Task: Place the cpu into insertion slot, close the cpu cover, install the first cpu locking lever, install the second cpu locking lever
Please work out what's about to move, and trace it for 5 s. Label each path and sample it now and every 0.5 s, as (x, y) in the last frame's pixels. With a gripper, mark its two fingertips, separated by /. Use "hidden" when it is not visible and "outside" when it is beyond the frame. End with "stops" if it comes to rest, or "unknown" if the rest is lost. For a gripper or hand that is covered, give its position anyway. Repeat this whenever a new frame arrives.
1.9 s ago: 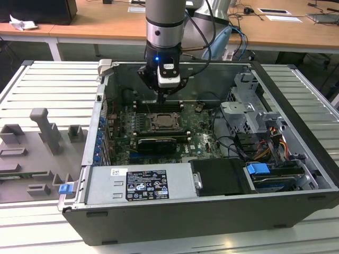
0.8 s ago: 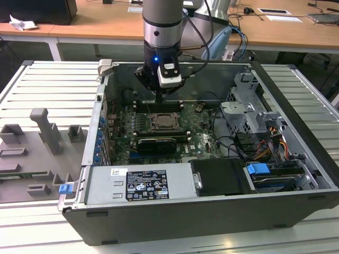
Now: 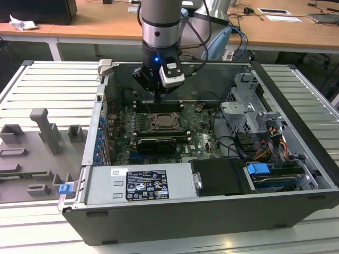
gripper: (158, 104)/(157, 104) (155, 104)/(155, 104) (154, 104)/(154, 104) (153, 104)/(153, 104) (149, 104)/(149, 104) (143, 105)/(143, 105) (140, 105)/(140, 105) (140, 102)/(140, 102) (142, 101)/(142, 101) (146, 101)/(146, 101) (150, 102)/(150, 102)

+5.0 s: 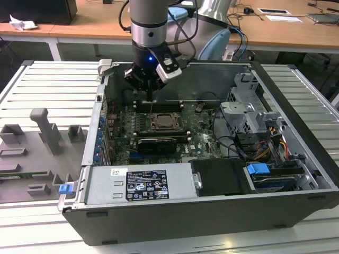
metal cpu locking lever: (152, 106) (158, 107) (162, 108) (162, 108) (162, 109) (163, 110) (163, 111) stops
gripper: (150, 102)/(150, 102) (158, 102)/(158, 102) (162, 103)/(162, 103) (163, 106)/(163, 106) (164, 106)/(164, 106) (167, 107)/(166, 107) (168, 109)/(168, 109) (169, 110)/(169, 110) stops

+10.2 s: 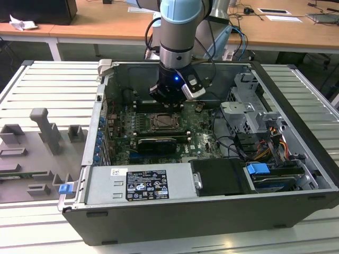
gripper: (170, 114)/(170, 114) (170, 115)/(170, 115) (171, 116)/(170, 116) (171, 117)/(171, 117) (171, 118)/(171, 118) (171, 119)/(171, 119) (171, 119)/(171, 120) (171, 120)/(171, 120) (171, 121)/(171, 121) (171, 119)/(171, 119) (172, 116)/(172, 116)

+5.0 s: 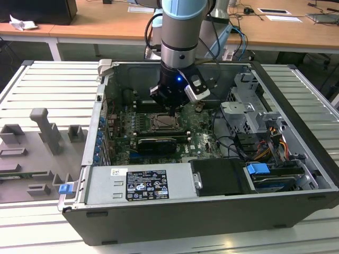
gripper: (172, 116)/(172, 116) (172, 118)/(172, 118) (172, 119)/(172, 119) (173, 120)/(172, 120) (173, 120)/(172, 120) (173, 121)/(173, 121) (173, 122)/(173, 122) (173, 123)/(173, 123) (173, 121)/(173, 121) (173, 122)/(173, 122) (174, 125)/(173, 125)

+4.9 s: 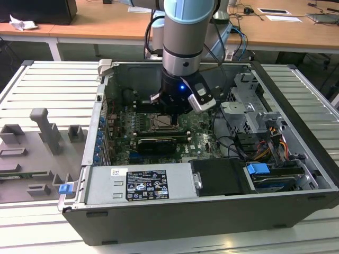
metal cpu locking lever: (166, 123) (166, 125) (165, 126) (165, 127) (165, 129) stops
gripper: (174, 125)/(174, 125) (169, 125)/(169, 126) (163, 127)/(163, 127) (160, 130)/(160, 130) (159, 131)/(159, 131) (156, 131)/(156, 131) (153, 132)/(153, 132) stops

